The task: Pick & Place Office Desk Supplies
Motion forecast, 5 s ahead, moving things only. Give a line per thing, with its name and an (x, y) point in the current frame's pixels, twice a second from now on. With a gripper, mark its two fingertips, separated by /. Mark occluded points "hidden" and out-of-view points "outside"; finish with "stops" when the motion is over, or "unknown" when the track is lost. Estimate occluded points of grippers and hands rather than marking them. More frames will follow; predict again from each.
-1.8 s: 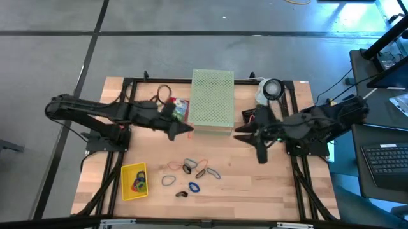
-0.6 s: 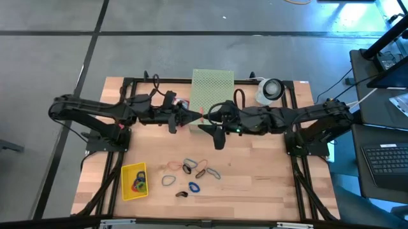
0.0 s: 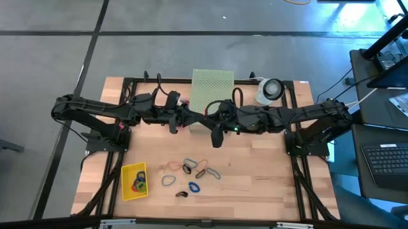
orange hair tie: (204, 115) (219, 117) (235, 119) (250, 121) hidden hidden hidden hidden (253, 121) stops
robot's left gripper: (205, 117)/(205, 117) (205, 115)/(205, 117) (204, 123)/(202, 126) (197, 141)/(197, 145) (197, 148)/(197, 151) (198, 151)/(198, 155) (197, 152)/(198, 156) (193, 155)/(192, 158) (184, 161)/(182, 165) (188, 166)/(185, 172) (190, 165)/(186, 172)
robot's right gripper: (199, 120)/(200, 118) (205, 114)/(205, 113) (235, 106)/(235, 106) (259, 121)/(259, 121) (254, 123)/(254, 123) (253, 119)/(253, 119) (251, 117)/(252, 116) (246, 119)/(253, 117) (246, 111)/(251, 108) (245, 112)/(249, 109) (248, 106)/(251, 103)

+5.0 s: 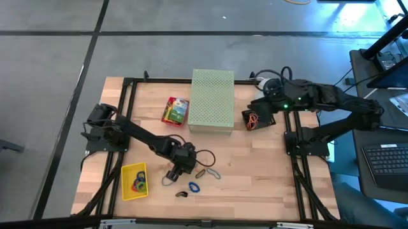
robot's left gripper: (190, 165)/(186, 172) (188, 169)/(184, 174) (189, 167)/(186, 172) (188, 169)/(185, 174) (187, 171)/(185, 176) (184, 175)/(184, 176) (191, 166)/(191, 166) (214, 129)/(214, 129) (214, 133)/(214, 133) stops
robot's right gripper: (248, 106)/(251, 103) (249, 108)/(252, 104) (249, 109)/(252, 105) (249, 109)/(252, 105) (249, 110)/(252, 107) (249, 112)/(252, 108) (247, 116)/(248, 112) (230, 133)/(232, 129) (212, 134)/(216, 129) (210, 132)/(214, 127) (210, 130)/(211, 129)

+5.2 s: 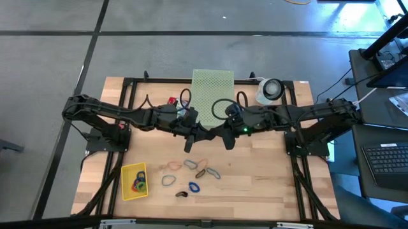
black hair tie: (212, 132) (215, 129) (228, 121) hidden hidden hidden hidden hidden hidden (256, 117) (256, 117)
robot's left gripper: (215, 137)/(215, 137) (214, 138)/(214, 141) (207, 141)/(205, 145) (196, 150)/(196, 154) (183, 155)/(183, 159) (184, 155)/(184, 159) (185, 159)/(184, 163) (185, 160)/(185, 164) (188, 163)/(187, 167) (192, 174)/(190, 178) (193, 172)/(193, 176)
robot's right gripper: (210, 131)/(210, 131) (210, 130)/(210, 130) (228, 121)/(228, 121) (257, 115)/(258, 115) (254, 125)/(255, 125) (261, 118)/(261, 118) (260, 117)/(263, 117) (258, 118)/(266, 115) (248, 111)/(254, 108) (254, 114)/(257, 111) (257, 118)/(259, 116)

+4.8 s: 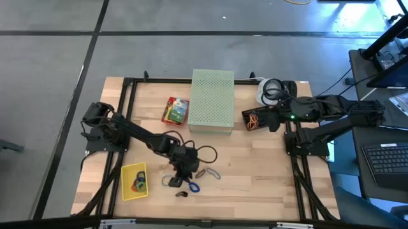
light blue hair tie: hidden hidden hidden hidden hidden hidden (201, 155) (206, 136) (208, 132) stops
robot's left gripper: (191, 179)/(190, 183) (189, 166)/(188, 173) (189, 164)/(188, 171) (187, 164)/(186, 169) (187, 167)/(187, 167) (189, 166)/(189, 166) (201, 155)/(201, 155) (206, 135)/(206, 135) (210, 131)/(210, 131) stops
robot's right gripper: (257, 115)/(259, 113) (257, 120)/(259, 118) (258, 123)/(260, 120) (258, 123)/(260, 120) (257, 123)/(259, 120) (256, 125)/(257, 122) (250, 127)/(251, 124) (234, 135)/(236, 127) (217, 132)/(220, 125) (210, 131)/(212, 124) (207, 126)/(208, 124)

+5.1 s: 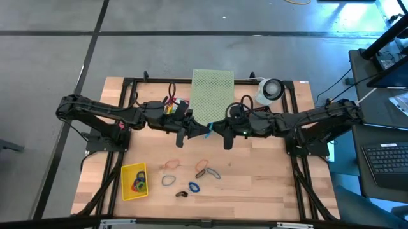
light blue hair tie: (209, 130) (211, 128) (232, 123) (251, 118) hidden hidden hidden hidden hidden hidden (254, 118)
robot's left gripper: (210, 131)/(210, 131) (211, 125)/(211, 127) (211, 129)/(208, 134) (207, 150)/(206, 155) (207, 148)/(206, 154) (207, 148)/(206, 153) (207, 147)/(207, 152) (207, 147)/(206, 152) (207, 147)/(206, 152) (207, 147)/(206, 153) (200, 156)/(199, 162)
robot's right gripper: (207, 125)/(208, 125) (209, 125)/(209, 125) (227, 116)/(227, 116) (254, 119)/(254, 119) (256, 122)/(256, 122) (256, 117)/(256, 117) (253, 115)/(253, 115) (251, 117)/(252, 116) (249, 119)/(255, 117) (255, 117)/(259, 114) (254, 123)/(258, 121)

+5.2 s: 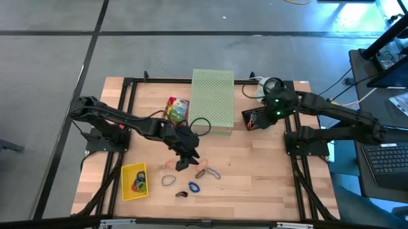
robot's left gripper: (199, 159)/(198, 165) (201, 162)/(201, 168) (205, 171)/(206, 178) (199, 171)/(201, 177) (198, 172)/(200, 178) (196, 173)/(197, 177) (197, 178)/(197, 179) (202, 179)/(202, 179) (200, 174)/(200, 174) (199, 176)/(200, 179) (197, 180)/(198, 184)
robot's right gripper: (254, 123)/(257, 122) (258, 115)/(260, 113) (260, 124)/(262, 121) (262, 126)/(263, 123) (262, 127)/(263, 124) stops

